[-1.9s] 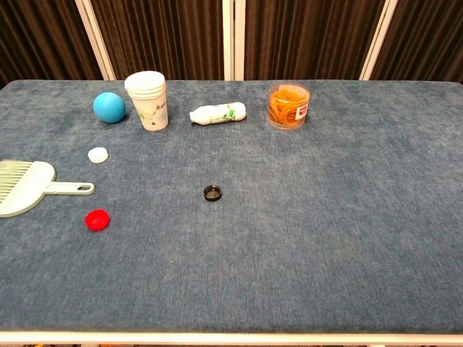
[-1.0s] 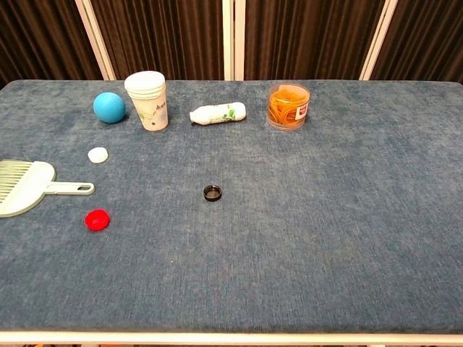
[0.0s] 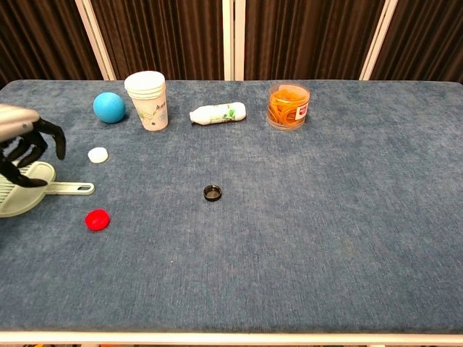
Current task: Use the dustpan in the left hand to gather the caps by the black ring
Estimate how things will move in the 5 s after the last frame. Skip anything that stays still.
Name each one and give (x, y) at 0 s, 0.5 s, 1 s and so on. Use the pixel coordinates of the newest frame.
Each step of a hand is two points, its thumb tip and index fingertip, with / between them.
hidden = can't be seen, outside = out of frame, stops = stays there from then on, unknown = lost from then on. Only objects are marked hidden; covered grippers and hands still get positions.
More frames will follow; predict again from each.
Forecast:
pale green hand brush: (32, 188) (32, 188) (32, 188) (30, 189) (29, 188) (33, 174) (47, 134) (81, 136) (125, 150) (159, 167) (189, 173)
white bottle cap: (98, 155) (98, 155) (98, 155) (98, 155) (98, 155) (98, 155) (98, 155) (98, 155) (125, 162) hidden hidden
left robot hand: (46, 183)/(61, 158) (56, 195)/(69, 173) (66, 195)/(77, 173) (64, 194)/(70, 180) (61, 193)/(68, 179) (61, 174)/(71, 159) (71, 117)/(73, 106) (105, 117)/(105, 107) (152, 135)/(155, 124) (193, 154)/(196, 142) (226, 159)/(229, 147)

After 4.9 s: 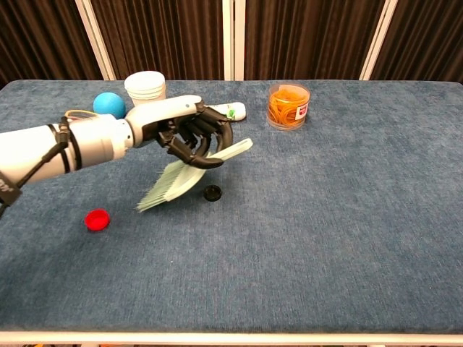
pale green hand brush: (185, 175) (204, 165) (132, 157) (78, 159) (95, 197) (138, 195) (185, 176) (119, 176) (111, 176) (134, 180) (171, 173)
red bottle cap: (97, 220) (97, 220) (97, 220) (97, 220) (98, 220) hidden (129, 210) (119, 214) (119, 214) (128, 213) (163, 208)
left robot hand: (222, 162)/(225, 150) (242, 147)/(243, 134) (168, 137)/(167, 124) (113, 137)/(110, 125) (133, 174)/(130, 161) (178, 173)/(174, 160) (225, 155)/(220, 142) (159, 153)/(154, 140) (139, 147)/(135, 136) (162, 152)/(158, 140) (202, 145)/(197, 134)

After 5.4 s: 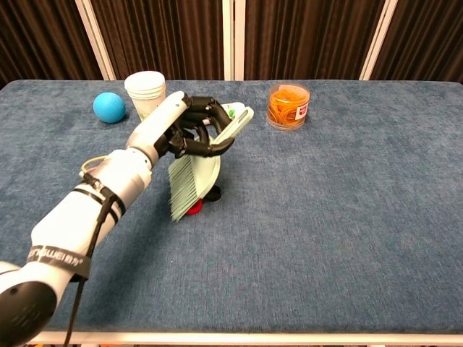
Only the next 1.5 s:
pale green hand brush: (200, 167) (149, 144) (79, 149) (74, 181)
left robot hand: (234, 140)/(228, 129) (185, 123)/(182, 110) (123, 140)/(130, 120) (117, 173)/(137, 146)

